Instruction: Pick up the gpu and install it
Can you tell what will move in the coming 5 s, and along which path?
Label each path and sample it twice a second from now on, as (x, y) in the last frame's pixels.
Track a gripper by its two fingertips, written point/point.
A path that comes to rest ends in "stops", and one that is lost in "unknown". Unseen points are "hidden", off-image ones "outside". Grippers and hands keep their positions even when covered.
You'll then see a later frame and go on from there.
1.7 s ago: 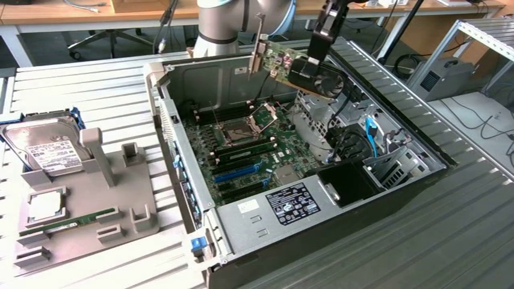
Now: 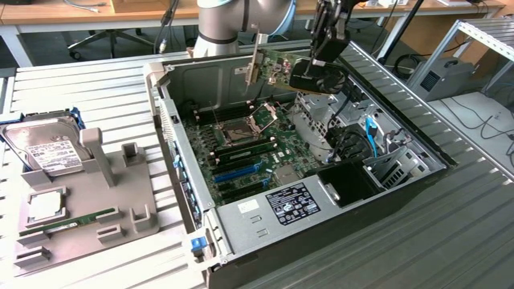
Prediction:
green graphics card with black fan: (297, 71) (297, 72) (297, 74) (297, 75) (297, 76) (296, 78) (289, 81) (283, 85) (279, 88) stops
gripper: (311, 66)/(312, 72) (311, 66)/(313, 72) (311, 66)/(314, 72) (311, 66)/(314, 72) (311, 66)/(315, 73) (309, 68)/(314, 74) (306, 69)/(311, 75) (293, 71)/(299, 77) (289, 75)/(294, 81) (287, 78)/(292, 84) (287, 79)/(291, 85)

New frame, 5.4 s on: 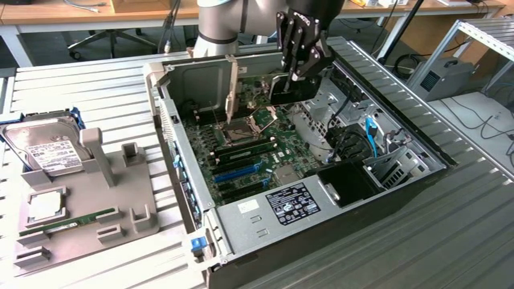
green graphics card with black fan: (275, 91) (274, 92) (272, 92) (272, 94) (272, 97) (270, 102) (269, 108) (267, 112) (265, 115) (263, 117) (263, 119)
gripper: (286, 80)/(291, 86) (285, 80)/(290, 87) (284, 81)/(288, 87) (283, 80)/(288, 87) (284, 85)/(288, 92) (282, 91)/(286, 97) (280, 96)/(285, 103) (278, 100)/(282, 107) (277, 103)/(281, 110) (276, 106)/(280, 113) (275, 108)/(279, 115)

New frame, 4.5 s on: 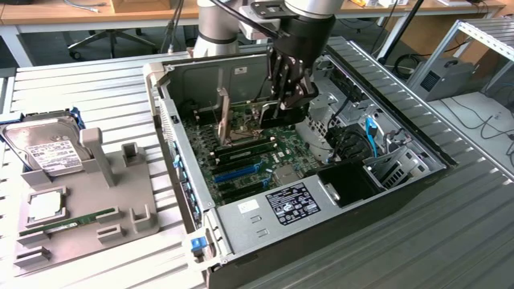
green graphics card with black fan: (263, 117) (263, 119) (263, 120) (262, 121) (262, 123) (262, 126) (263, 128) (260, 131) (258, 133) stops
gripper: (276, 106)/(280, 113) (275, 108)/(279, 115) (274, 109)/(278, 116) (274, 110)/(278, 117) (274, 112)/(278, 119) (274, 115)/(278, 121) (274, 118)/(278, 124) (272, 119)/(276, 125) (270, 123)/(274, 130) stops

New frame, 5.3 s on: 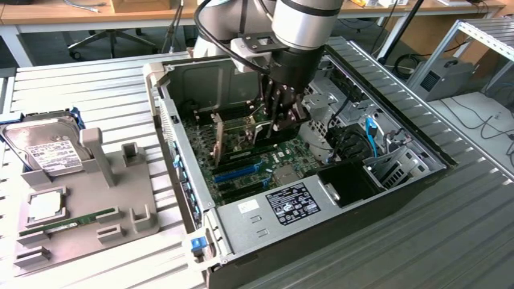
green graphics card with black fan: (257, 136) (257, 138) (256, 140) (256, 141) (255, 142) (254, 143) (253, 144) (252, 145) (250, 147) (248, 149) (247, 150)
gripper: (269, 125)/(273, 132) (268, 128)/(272, 135) (268, 129)/(272, 136) (267, 129)/(271, 136) (267, 130)/(270, 137) (266, 130)/(270, 137) (264, 132)/(268, 138) (263, 134)/(267, 141) (261, 137)/(265, 143) (259, 139)/(263, 146) (258, 141)/(261, 148)

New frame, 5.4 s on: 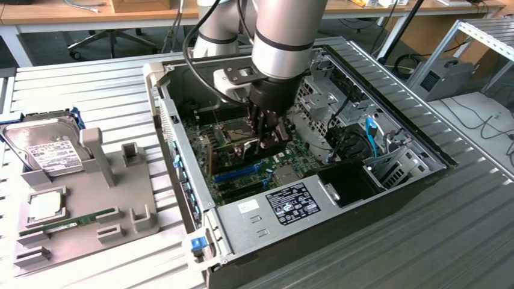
green graphics card with black fan: (247, 151) (246, 152) (245, 152) (244, 153) (243, 153) (241, 154) (239, 154) (238, 155) stops
gripper: (257, 141)/(260, 148) (255, 142)/(259, 149) (254, 142)/(258, 149) (254, 143)/(258, 149) (253, 143)/(257, 150) (251, 144)/(255, 150) (250, 144)/(253, 151) (248, 144)/(252, 151) stops

